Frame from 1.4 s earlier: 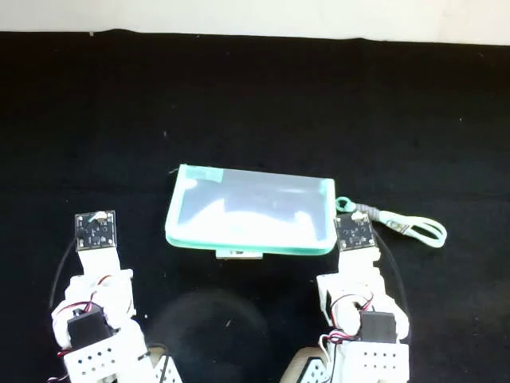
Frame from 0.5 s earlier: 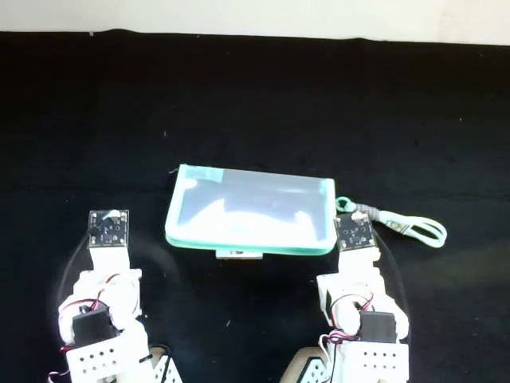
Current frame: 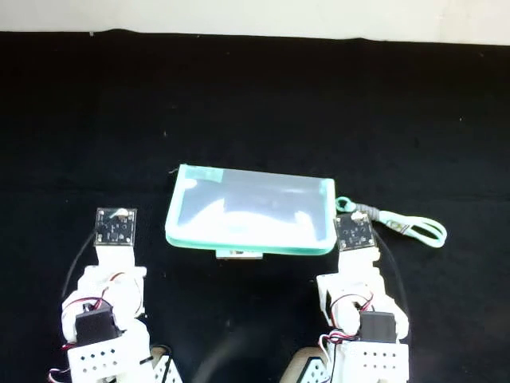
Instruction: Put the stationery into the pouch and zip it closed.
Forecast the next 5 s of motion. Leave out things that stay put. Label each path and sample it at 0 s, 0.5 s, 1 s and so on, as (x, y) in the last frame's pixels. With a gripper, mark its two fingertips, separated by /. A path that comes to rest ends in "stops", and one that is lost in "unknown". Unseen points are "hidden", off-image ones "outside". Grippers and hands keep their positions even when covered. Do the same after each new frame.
translucent mint zipper pouch: (252, 210) (252, 210) (252, 210) (252, 210) (252, 210) (252, 210) (253, 210) (253, 206) (251, 196) (250, 186) (238, 173)
left gripper: (136, 291)/(128, 290) (131, 259)/(120, 257) (126, 227)/(112, 223) (121, 195)/(104, 189) (136, 198)/(115, 189) (151, 201)/(127, 190) (157, 205)/(132, 192) (161, 203)/(135, 191) (167, 195)/(140, 183) (174, 187)/(146, 176) (175, 182)/(145, 174)
right gripper: (335, 291)/(343, 290) (367, 261)/(376, 260) (398, 230)/(410, 230) (430, 199)/(443, 199) (426, 210)/(439, 213) (422, 221)/(435, 227) (429, 222)/(440, 230) (422, 191)/(433, 198) (386, 120)/(398, 123) (350, 50)/(362, 48) (300, 7)/(313, 3)

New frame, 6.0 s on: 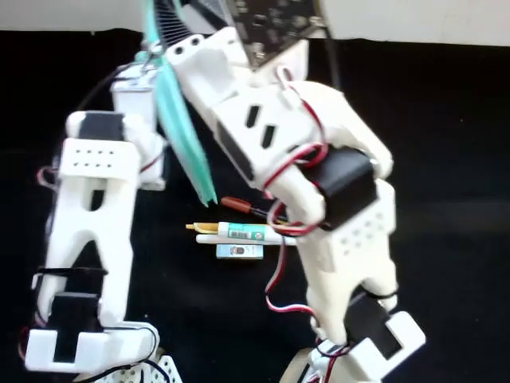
translucent mint zipper pouch: (183, 136) (138, 174) (179, 174) (207, 160) (185, 162) (183, 170) (181, 174) (181, 174) (178, 173) (175, 171) (219, 164)
black marker with brown caps: (269, 216) (269, 216) (278, 219) (286, 220) stops
left gripper: (156, 185)/(124, 184) (71, 194)/(39, 199) (95, 207)/(63, 207) (131, 225)/(101, 219) (113, 206)/(78, 200) (112, 159)/(64, 157) (116, 135)/(61, 133) (128, 142)/(73, 137) (124, 147)/(69, 141) (129, 164)/(80, 152) (102, 163)/(53, 157)
right gripper: (158, 0)/(171, 0) (121, 23)/(137, 15) (157, 12)/(172, 8) (184, 0)/(199, 0) (170, 0)/(186, 0) (163, 0)/(179, 0) (160, 0)/(176, 0) (160, 0)/(176, 0) (160, 0)/(176, 0) (179, 0)/(194, 0) (236, 8)/(251, 7)

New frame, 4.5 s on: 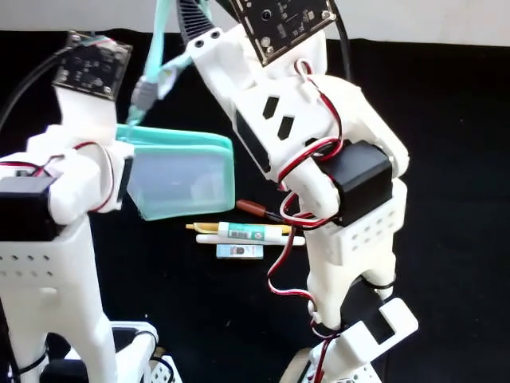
translucent mint zipper pouch: (175, 171) (219, 164) (262, 157) (229, 161) (190, 171) (177, 199) (174, 209) (169, 213) (167, 214) (167, 214) (161, 216)
left gripper: (129, 164)/(80, 152) (102, 163)/(53, 157) (75, 162)/(25, 162) (70, 165)/(20, 165) (78, 173)/(29, 173) (64, 165)/(16, 170) (42, 160)/(2, 173) (85, 180)/(13, 191) (117, 195)/(48, 199) (114, 204)/(50, 211) (103, 214)/(67, 218)
right gripper: (179, 0)/(194, 0) (236, 8)/(251, 7) (292, 16)/(308, 14) (213, 10)/(229, 5) (155, 14)/(171, 2) (144, 32)/(156, 15) (142, 36)/(155, 19) (135, 37)/(148, 21) stops

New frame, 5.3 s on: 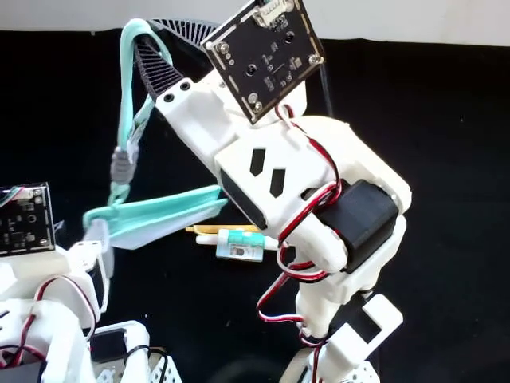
translucent mint zipper pouch: (155, 217) (150, 216) (144, 214) (142, 212) (136, 210) (127, 209) (119, 188) (117, 176) stops
left gripper: (97, 219)/(81, 221) (87, 219)/(75, 221) (77, 219)/(68, 221) (73, 219)/(65, 221) (69, 211)/(61, 213) (64, 200)/(55, 202) (57, 173)/(48, 175) (54, 154)/(46, 157) (53, 149)/(45, 152) (56, 150)/(48, 153) (57, 151)/(49, 154)
right gripper: (138, 36)/(151, 20) (201, 34)/(215, 21) (265, 32)/(278, 23) (305, 28)/(319, 20) (297, 42)/(317, 36) (272, 66)/(301, 62) (271, 146)/(308, 143) (279, 168)/(314, 161) (281, 184)/(313, 174) (276, 205)/(303, 192) (265, 223)/(286, 208)

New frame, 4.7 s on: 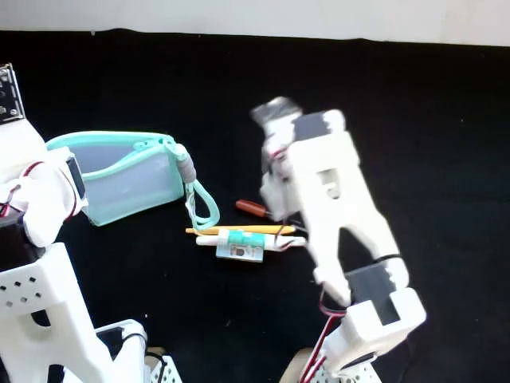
green and white glue stick: (250, 239) hidden hidden (242, 179) (176, 99) (109, 84) (90, 116) hidden hidden hidden hidden
right gripper: (273, 214)/(299, 199) (259, 229)/(277, 214) (245, 244)/(256, 229) (242, 201)/(254, 187) (163, 109)/(187, 92) (94, 95)/(119, 79) (79, 126)/(100, 111) (80, 144)/(109, 126) (115, 126)/(137, 113) (209, 161)/(222, 152) (250, 212)/(264, 197)

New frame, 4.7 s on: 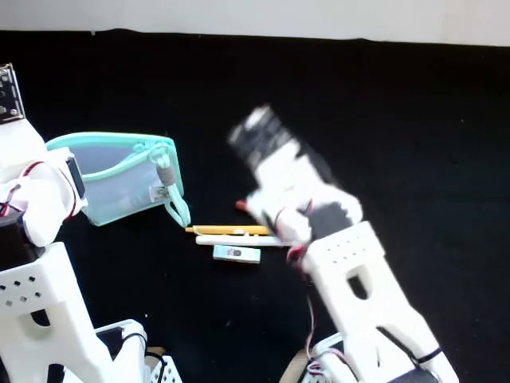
light blue eraser: (237, 254) hidden hidden hidden hidden (75, 88) (75, 83) (76, 77) (81, 85) (99, 124) (100, 136)
white pen: (251, 240) hidden hidden (236, 239) (196, 181) (91, 107) (71, 89) (73, 83) (80, 92) (104, 135) hidden
yellow pen: (241, 230) (240, 230) (239, 230) (227, 244) (223, 244) stops
right gripper: (255, 195)/(269, 184) (246, 223)/(260, 206) (238, 251)/(252, 227) (229, 254)/(242, 235) (186, 190)/(201, 174) (82, 114)/(101, 97) (60, 95)/(82, 81) (59, 89)/(84, 79) (65, 98)/(90, 89) (73, 127)/(102, 113) (71, 131)/(104, 115)

